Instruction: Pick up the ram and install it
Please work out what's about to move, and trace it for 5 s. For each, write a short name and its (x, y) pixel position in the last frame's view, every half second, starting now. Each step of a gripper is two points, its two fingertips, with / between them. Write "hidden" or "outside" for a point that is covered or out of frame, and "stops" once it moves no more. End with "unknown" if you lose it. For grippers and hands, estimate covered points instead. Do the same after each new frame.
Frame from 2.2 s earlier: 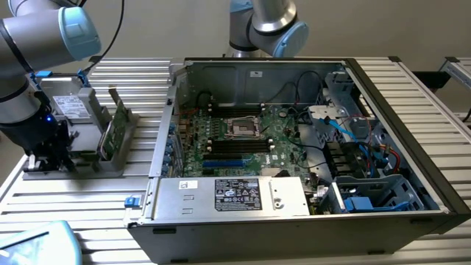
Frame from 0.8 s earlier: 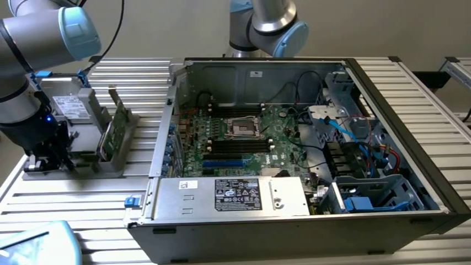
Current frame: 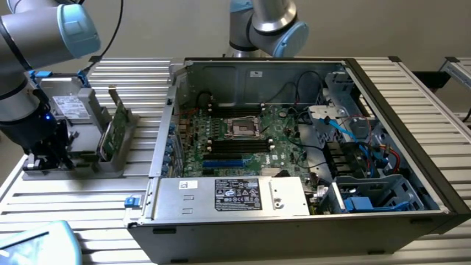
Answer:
green RAM stick: (58, 166) (54, 161) (49, 156) (45, 151) (41, 147) (44, 140) (50, 132) (56, 125) (62, 118) (69, 112) (76, 107)
gripper: (67, 166)/(66, 168) (65, 164)/(64, 165) (62, 161)/(61, 162) (58, 155)/(57, 157) (53, 148)/(52, 150) (56, 141)/(55, 142) (61, 134)/(60, 135) (66, 126)/(66, 128) (73, 118)/(72, 120) (80, 112)/(80, 114) (88, 106)/(87, 108)

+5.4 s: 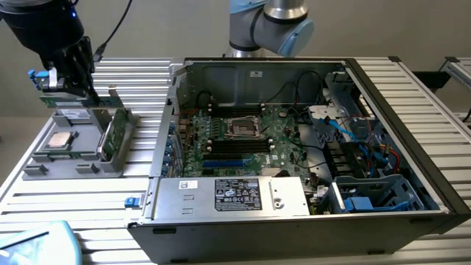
green RAM stick: (82, 102) (89, 97) (96, 93) (110, 90) (123, 88) (136, 87) (150, 86) (163, 84) (175, 83) (190, 82) (205, 81)
gripper: (94, 102)/(94, 103) (102, 96)/(102, 98) (112, 91)/(111, 93) (124, 89)/(124, 91) (137, 88)/(137, 89) (150, 87)/(150, 88) (163, 86)/(163, 87) (176, 83)/(176, 85) (189, 82)/(189, 83) (203, 81)/(203, 83) (216, 81)/(216, 82)

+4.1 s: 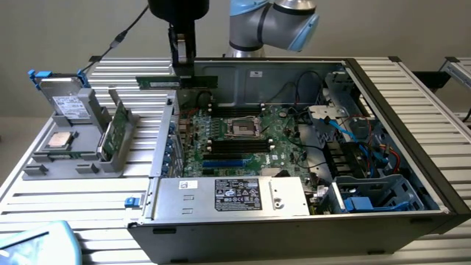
green RAM stick: (177, 82) (193, 82) (208, 81) (222, 81) (233, 83) (240, 85) (244, 87) stops
gripper: (192, 82)/(192, 83) (205, 81)/(206, 83) (218, 81)/(219, 82) (232, 81)/(232, 82) (244, 82)/(244, 84) (252, 83)/(252, 85) stops

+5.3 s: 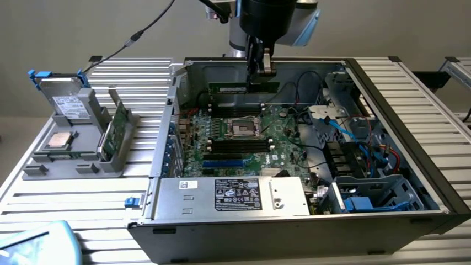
green RAM stick: (244, 88) (244, 88) (244, 89) (244, 91) (243, 94) (243, 98) (243, 102) (242, 105) (242, 109) (242, 113) (242, 115)
gripper: (252, 87)/(252, 88) (252, 87)/(252, 88) (251, 87)/(252, 89) (251, 90)/(251, 92) (251, 94)/(251, 95) (250, 98)/(251, 99) (250, 101)/(250, 102) (249, 105)/(249, 106) (249, 108)/(249, 109) (248, 111)/(249, 112) (248, 114)/(248, 115)

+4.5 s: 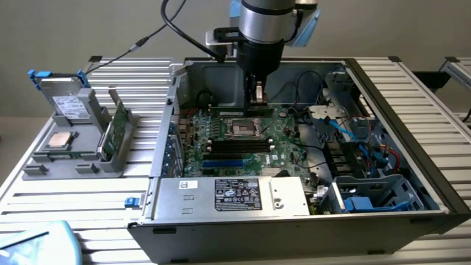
green RAM stick: (242, 113) (242, 115) (242, 117) (242, 120) (242, 122) (242, 126) (242, 129) (241, 132) (241, 135) stops
gripper: (248, 111)/(249, 112) (248, 114)/(248, 115) (248, 116)/(248, 117) (248, 118)/(249, 120) (248, 121)/(249, 123) (248, 124)/(248, 126) (248, 128)/(248, 129) (248, 130)/(248, 131) (248, 133)/(248, 134) stops

